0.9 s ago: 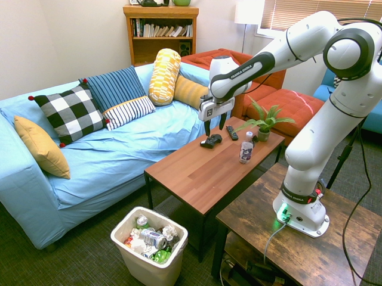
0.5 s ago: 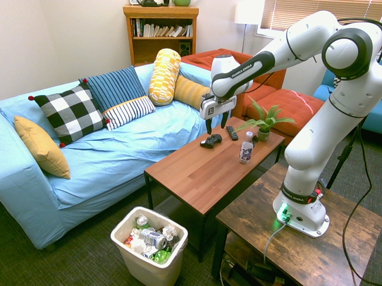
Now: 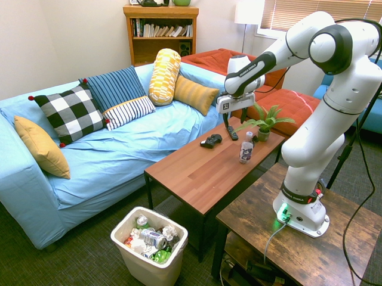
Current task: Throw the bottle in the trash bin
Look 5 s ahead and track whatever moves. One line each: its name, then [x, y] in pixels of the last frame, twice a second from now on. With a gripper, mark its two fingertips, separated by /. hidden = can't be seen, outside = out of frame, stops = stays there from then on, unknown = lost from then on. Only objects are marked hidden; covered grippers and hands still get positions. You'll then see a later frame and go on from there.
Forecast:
clear plastic water bottle: [247, 148] [247, 148] [247, 148] [247, 148] [247, 148] [247, 148] [238, 137] [200, 121] [179, 150] [159, 179] [141, 204]
robot gripper: [227, 128]/[242, 123] [240, 133]/[255, 129] [241, 137]/[255, 133] [241, 140]/[255, 137] [242, 143]/[255, 140] [244, 142]/[252, 140] [235, 130]/[242, 128] [198, 112]/[206, 110] [175, 143]/[183, 140] [153, 174]/[161, 169] [134, 201]/[142, 195]

